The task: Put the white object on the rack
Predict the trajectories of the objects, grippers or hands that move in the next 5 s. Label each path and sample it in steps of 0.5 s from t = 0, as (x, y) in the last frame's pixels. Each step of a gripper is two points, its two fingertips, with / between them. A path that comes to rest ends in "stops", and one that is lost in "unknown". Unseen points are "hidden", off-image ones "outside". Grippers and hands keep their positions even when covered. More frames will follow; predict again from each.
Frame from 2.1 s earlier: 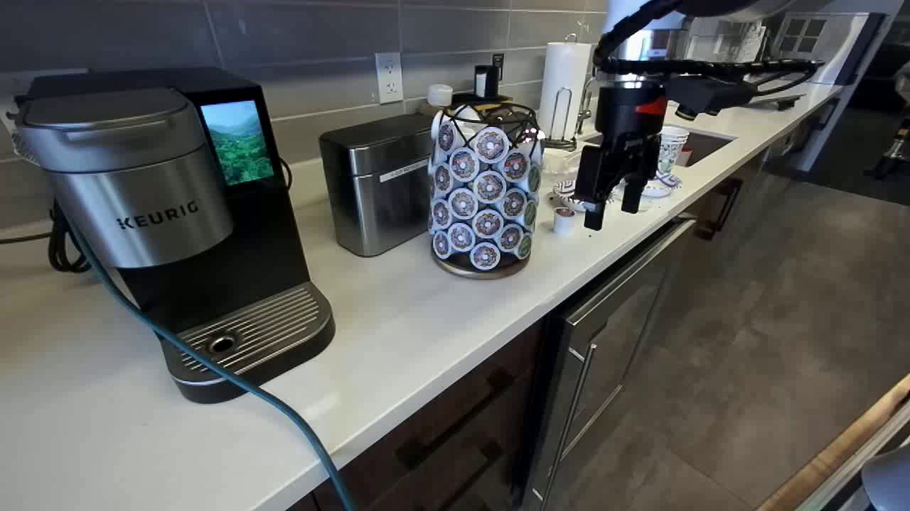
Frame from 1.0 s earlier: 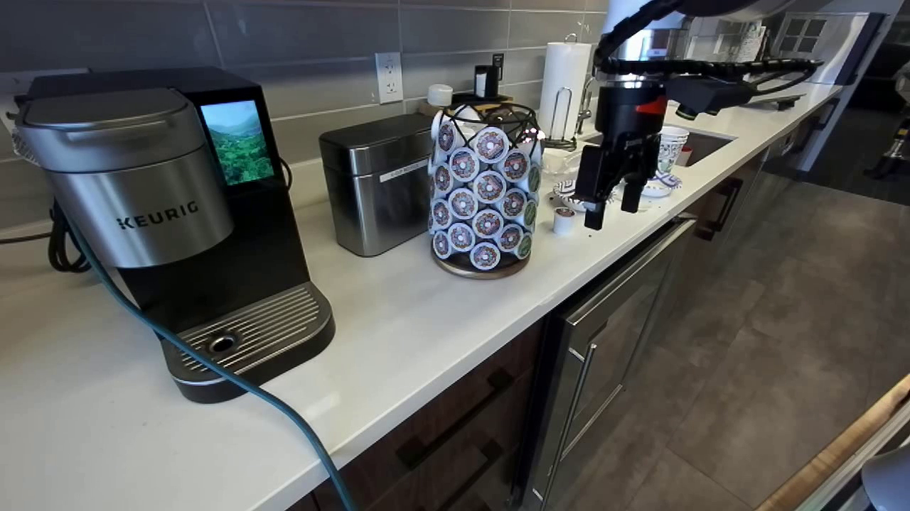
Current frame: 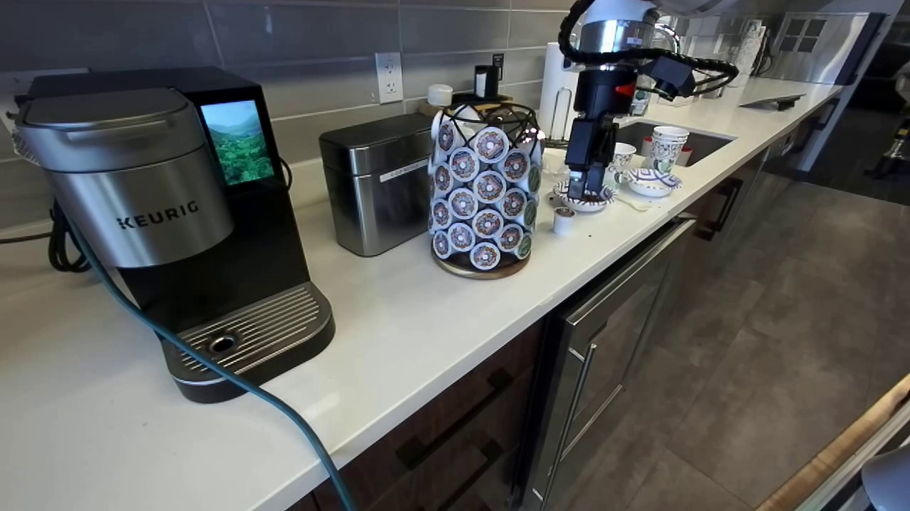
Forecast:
gripper: (593, 191)/(577, 198) (612, 181)/(592, 194) (651, 154)/(625, 175) (658, 155)/(632, 175) (671, 154)/(644, 165) (662, 168)/(635, 178) (631, 185)/(605, 195) (626, 188)/(600, 198) (610, 193)/(591, 206) (588, 197)/(574, 210) (582, 205)/(571, 217)

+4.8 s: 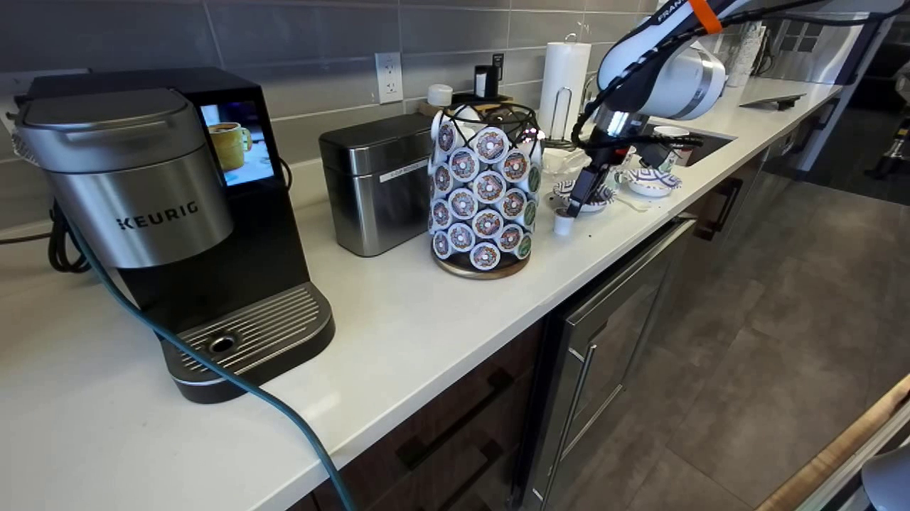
white coffee pod: (563, 221) (563, 221) (563, 221) (564, 221) (574, 221) (593, 205) (597, 177) (587, 153) (574, 136) (570, 128) (568, 124)
gripper: (584, 203)/(572, 215) (577, 205)/(566, 217) (571, 209)/(561, 219) (569, 213)/(562, 220) (578, 216)/(571, 221) (602, 202)/(594, 199) (608, 179)/(600, 167) (593, 157)/(589, 139) (577, 145)/(578, 125) (573, 135)/(576, 115) (573, 134)/(576, 114)

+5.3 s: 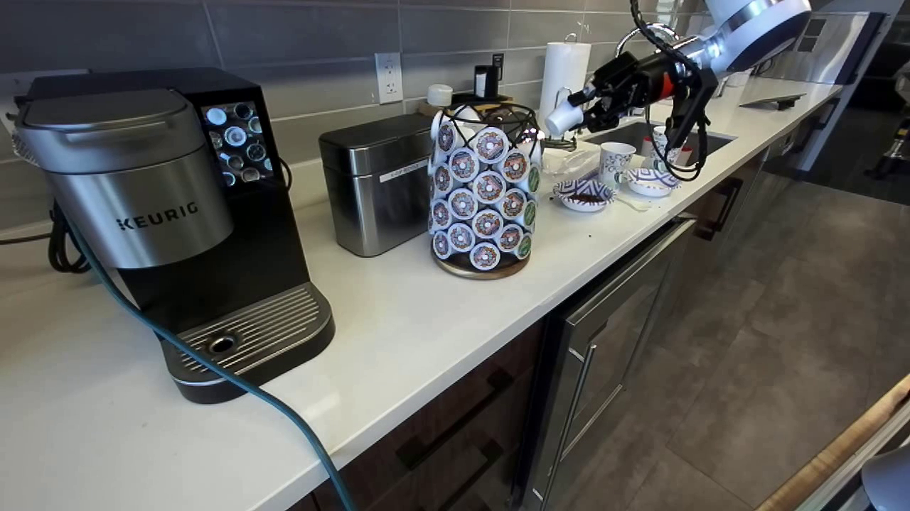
white coffee pod: (563, 119) (554, 115) (550, 118) (550, 118) (547, 119) (542, 121) (540, 123) stops
gripper: (567, 128)/(570, 107) (557, 126)/(561, 103) (550, 132)/(554, 108) (545, 133)/(550, 108) (541, 136)/(544, 109) (536, 139)/(540, 111) (534, 141)/(537, 113) stops

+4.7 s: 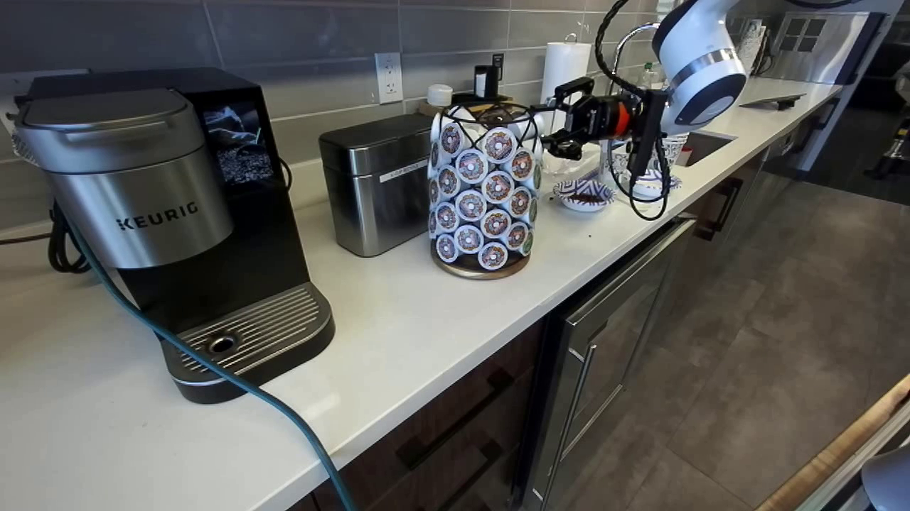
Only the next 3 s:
gripper: (529, 142)/(532, 114) (529, 144)/(532, 108) (530, 143)/(533, 102) (538, 144)/(541, 94) (568, 158)/(561, 115) (594, 147)/(583, 112) (607, 134)/(594, 110)

